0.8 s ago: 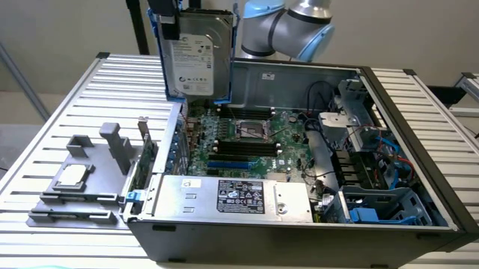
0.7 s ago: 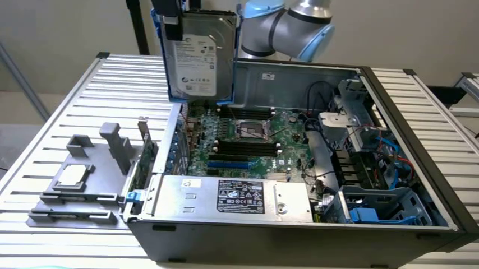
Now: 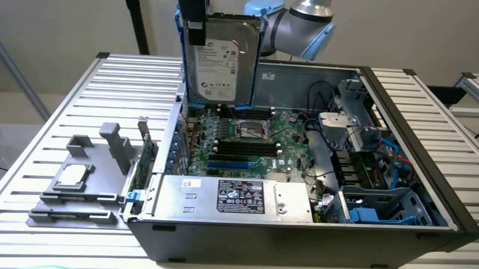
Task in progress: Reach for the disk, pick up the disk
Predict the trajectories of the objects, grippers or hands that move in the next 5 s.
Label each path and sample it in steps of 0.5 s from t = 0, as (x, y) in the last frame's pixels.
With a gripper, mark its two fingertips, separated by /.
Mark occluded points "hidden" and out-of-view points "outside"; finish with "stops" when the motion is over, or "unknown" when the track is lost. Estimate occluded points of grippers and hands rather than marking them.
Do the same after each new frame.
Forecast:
hard drive in blue caddy: (221, 62) (237, 66) (253, 69) (269, 72) (288, 76) (305, 80) (320, 84) (334, 91) (346, 98) (357, 104) (367, 111)
black gripper: (197, 45)/(198, 37) (214, 49)/(214, 41) (232, 52)/(231, 45) (249, 56)/(248, 49) (267, 60)/(266, 52) (285, 65)/(283, 57) (301, 70)/(299, 62) (314, 77)/(312, 69) (327, 84)/(324, 76) (338, 93)/(334, 84) (349, 101)/(345, 93)

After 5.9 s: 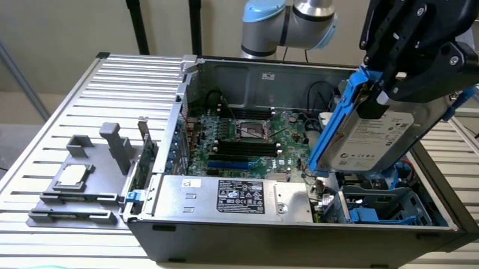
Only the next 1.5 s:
hard drive in blue caddy: (385, 123) (398, 130) (411, 136) (424, 142)
black gripper: (369, 117)/(364, 108) (390, 123)/(384, 114) (411, 130)/(405, 120) (433, 136)/(425, 126)

